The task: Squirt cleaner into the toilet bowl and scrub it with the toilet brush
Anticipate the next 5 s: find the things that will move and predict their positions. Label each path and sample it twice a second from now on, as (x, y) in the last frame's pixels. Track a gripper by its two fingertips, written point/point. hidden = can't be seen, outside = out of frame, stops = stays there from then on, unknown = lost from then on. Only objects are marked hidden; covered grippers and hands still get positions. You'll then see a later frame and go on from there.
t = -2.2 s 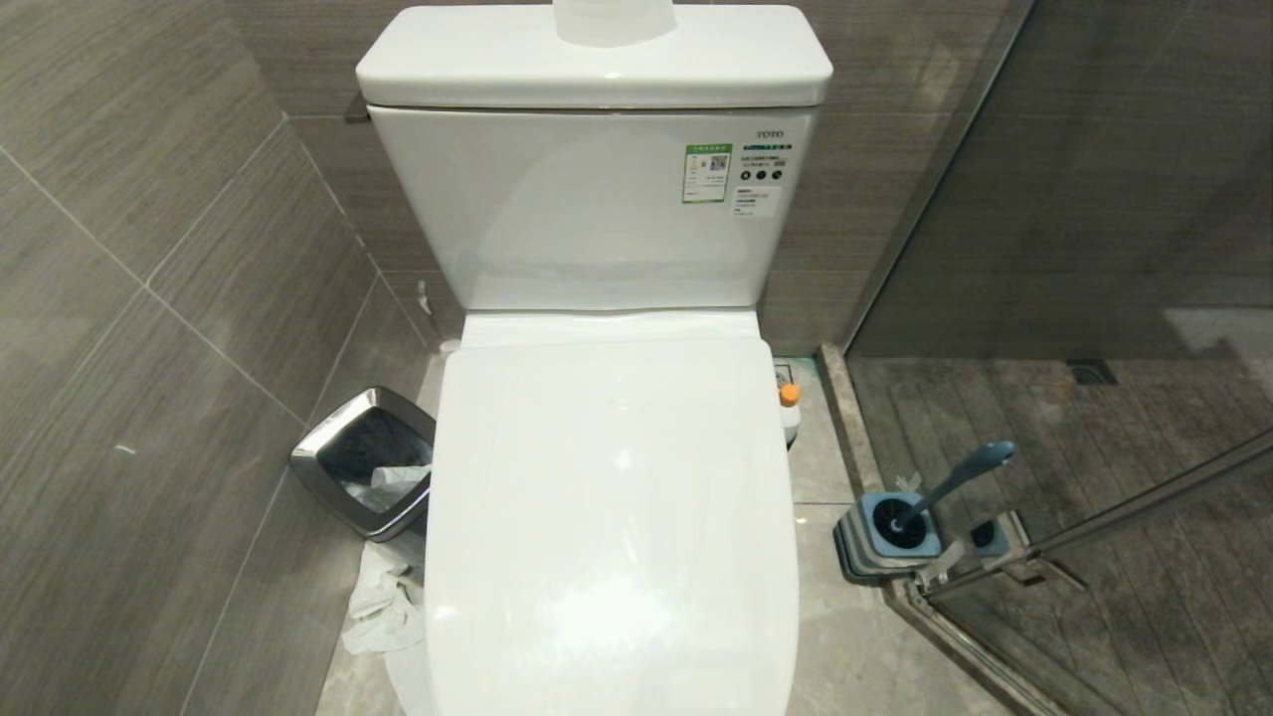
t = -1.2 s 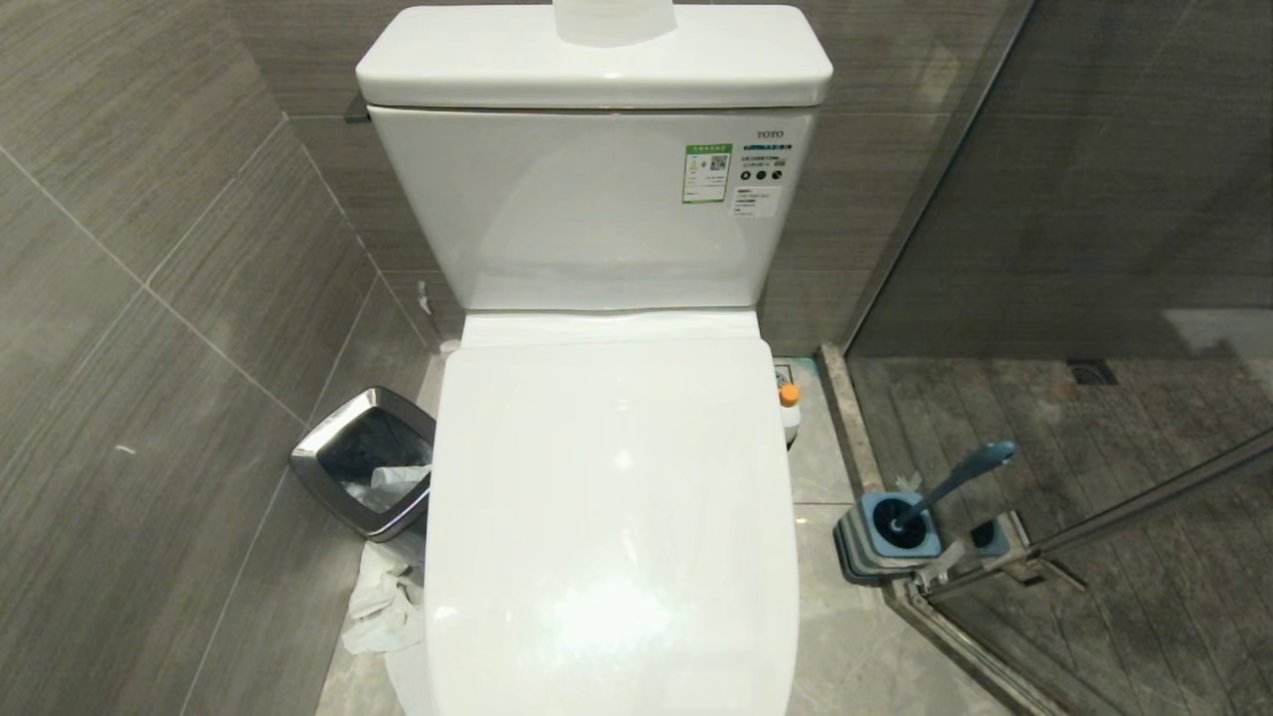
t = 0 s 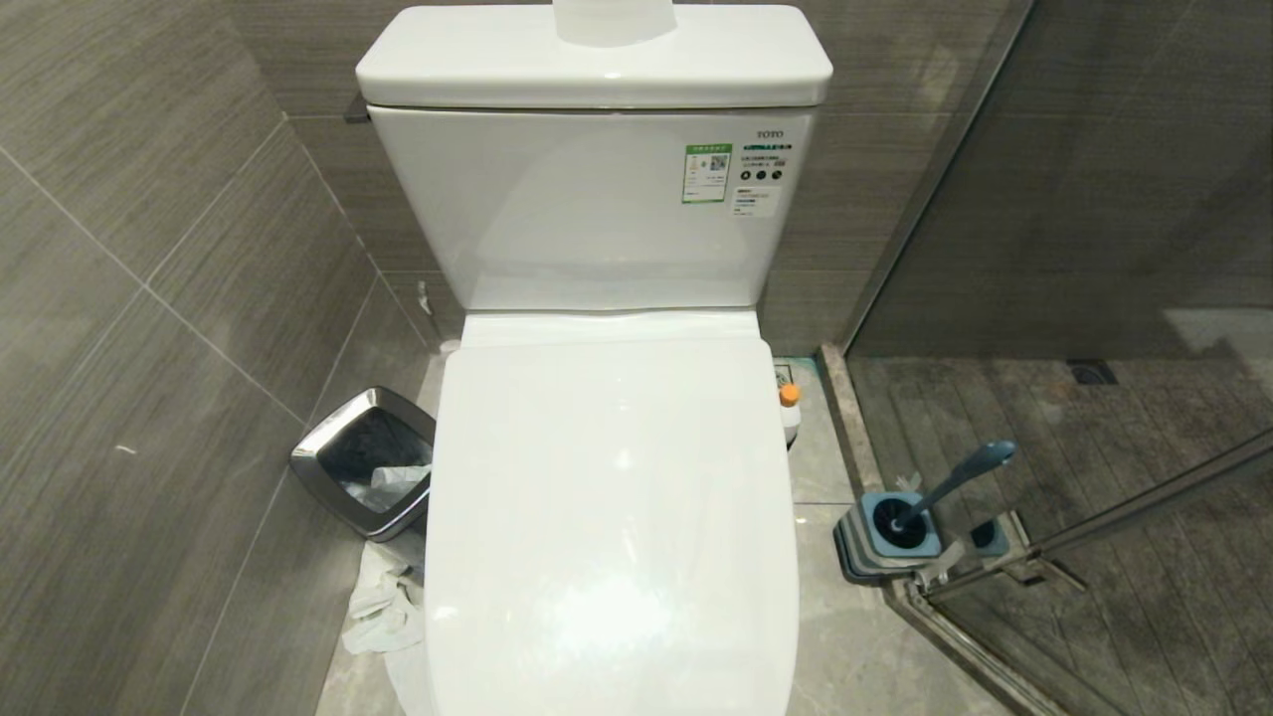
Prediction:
robot's left gripper: outside outside (218, 302)/(221, 302) (311, 327)/(312, 326) (299, 441)/(299, 441) (314, 574)/(313, 573) (343, 650)/(331, 651) (388, 668)/(365, 692) (399, 662)/(379, 684) (401, 678)/(399, 703) (411, 694)/outside

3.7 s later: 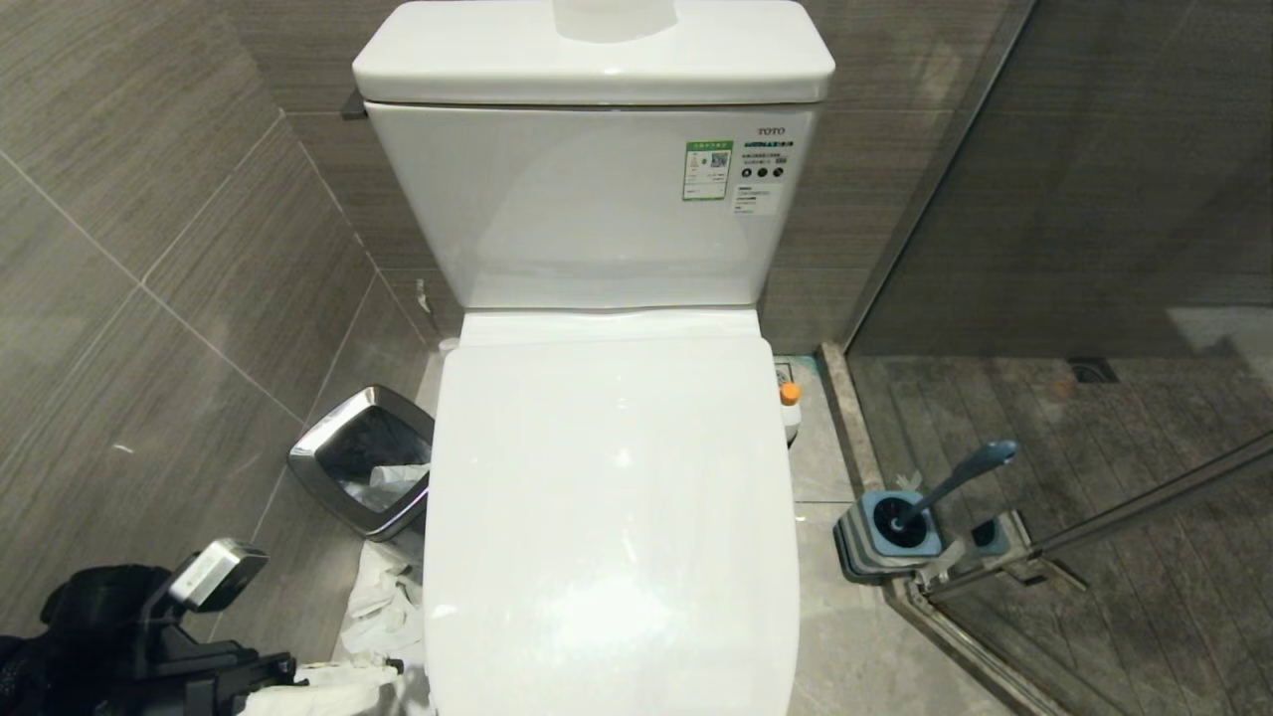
robot's left gripper: (401, 665)/(378, 689) (399, 667)/(386, 690) (405, 684)/(408, 711) (420, 699)/outside (435, 684)/(451, 714) (439, 681)/(457, 714) (454, 700)/outside (457, 714)/outside (457, 708)/(453, 708) (457, 698)/(438, 701) (448, 694)/(428, 671)

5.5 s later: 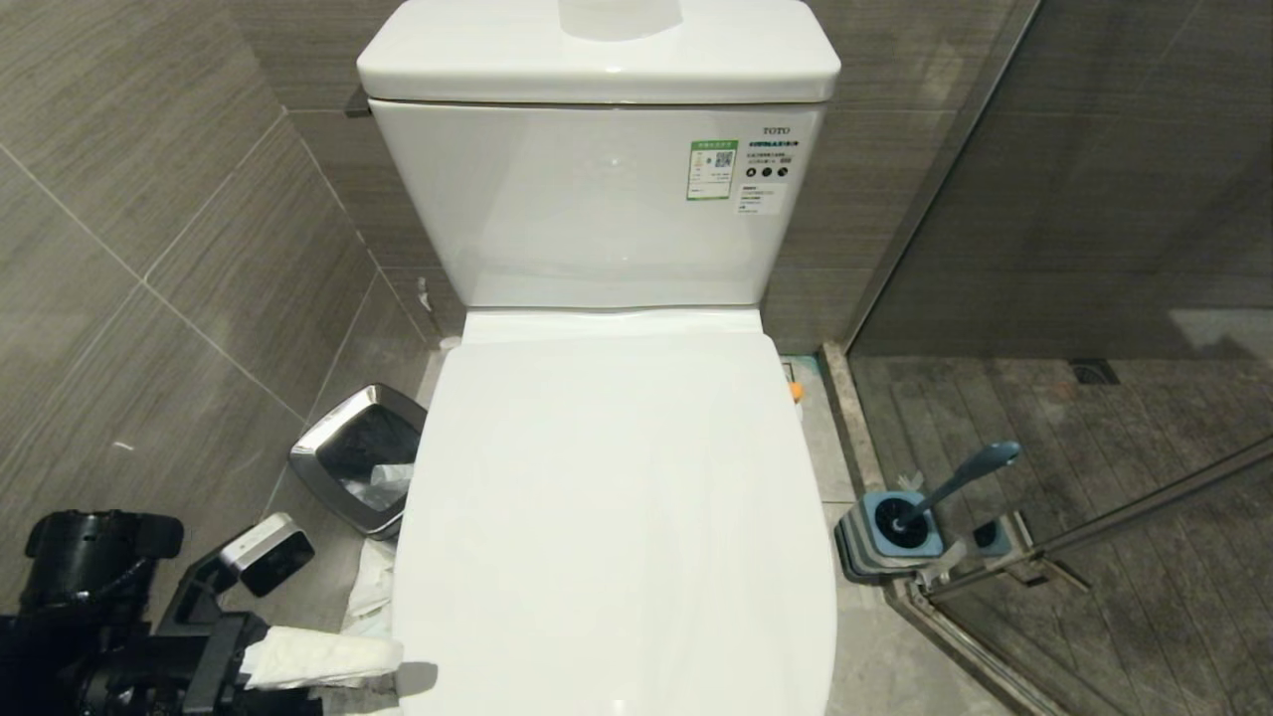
white toilet lid and seat: (615, 541) (608, 537) (602, 532) (596, 521) (593, 482) (584, 396) (579, 243) (582, 185) (584, 154) stops
robot's left gripper: (437, 692)/(413, 651) (443, 643)/(411, 585) (443, 559)/(407, 483) (430, 523)/(394, 449) (415, 466)/(369, 366) (410, 402)/(344, 246) (390, 290)/(282, 52) (393, 177)/outside (397, 96)/outside (413, 85)/outside (429, 113)/outside

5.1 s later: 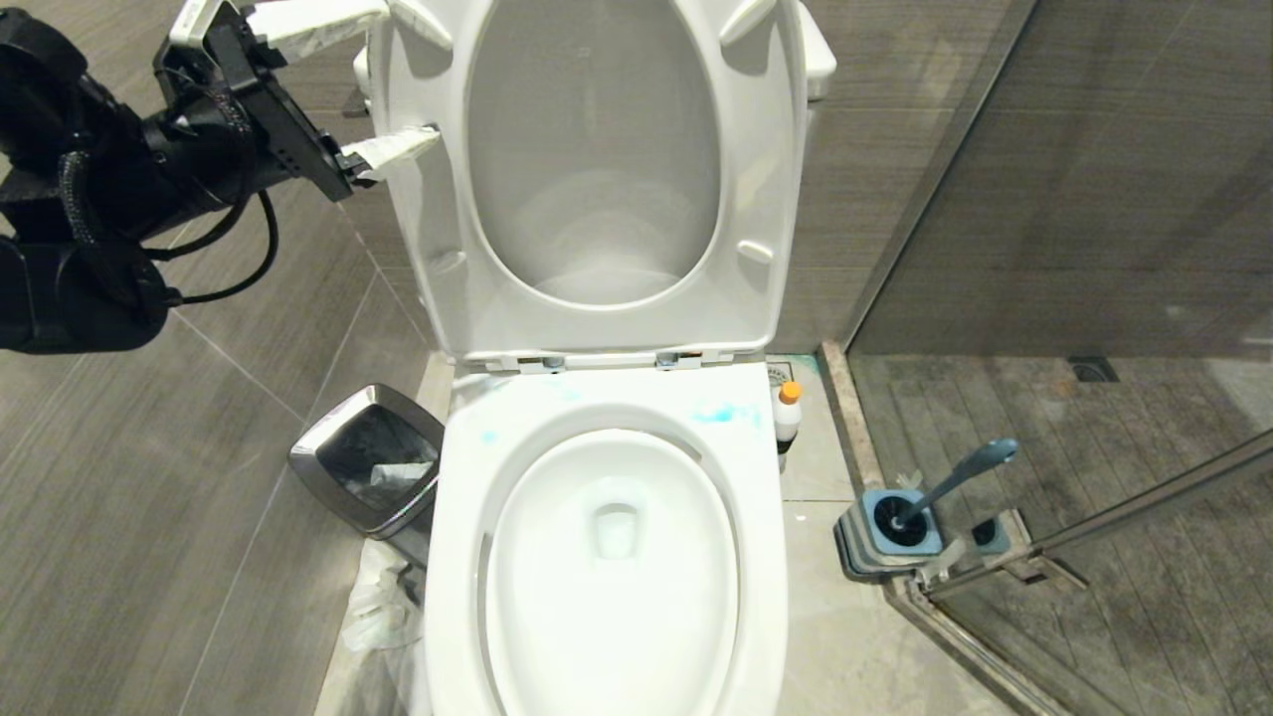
robot's left gripper: (432, 124)/(382, 4) (439, 150)/(432, 62) (407, 125)/outside (286, 113)/outside (201, 80)/outside outside outside (192, 119)/(190, 113) (315, 335)/(315, 331) (194, 132)/(197, 132) outside

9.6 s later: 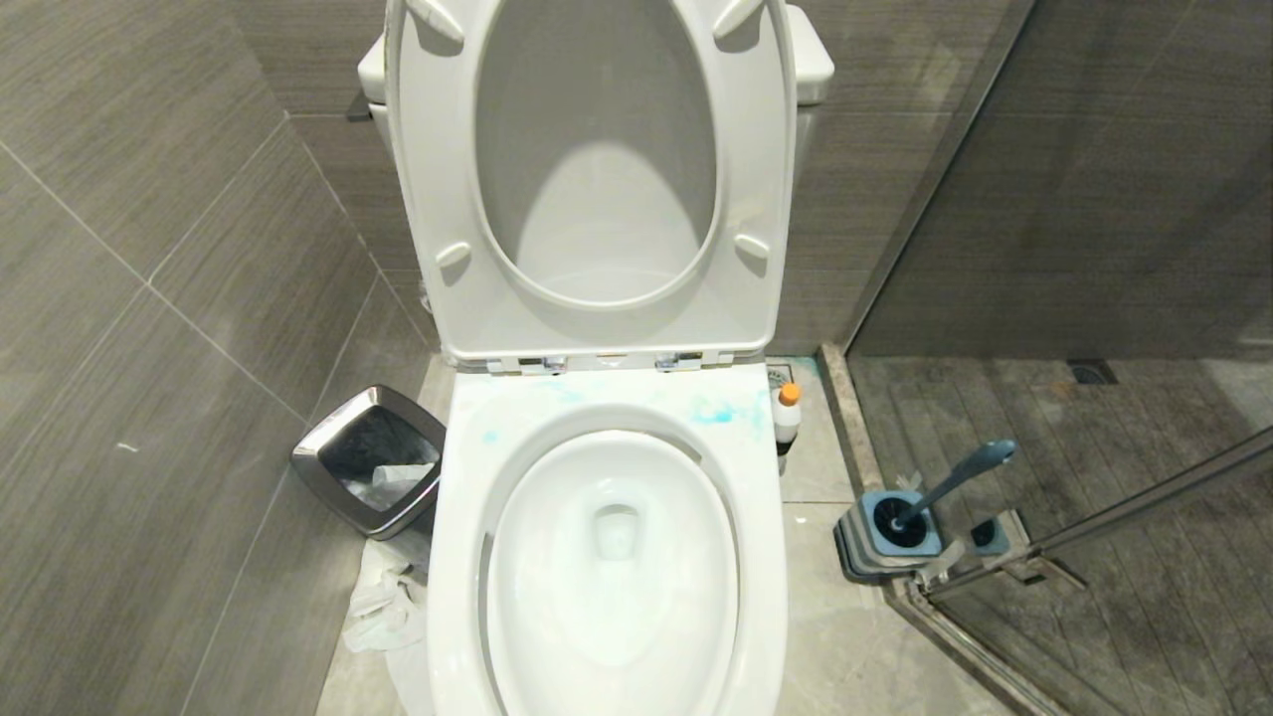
white toilet lid and seat: (595, 157) (595, 157) (595, 157) (595, 157) (595, 157) (595, 157) (592, 142) (586, 112) (577, 80) (568, 55) (563, 47)

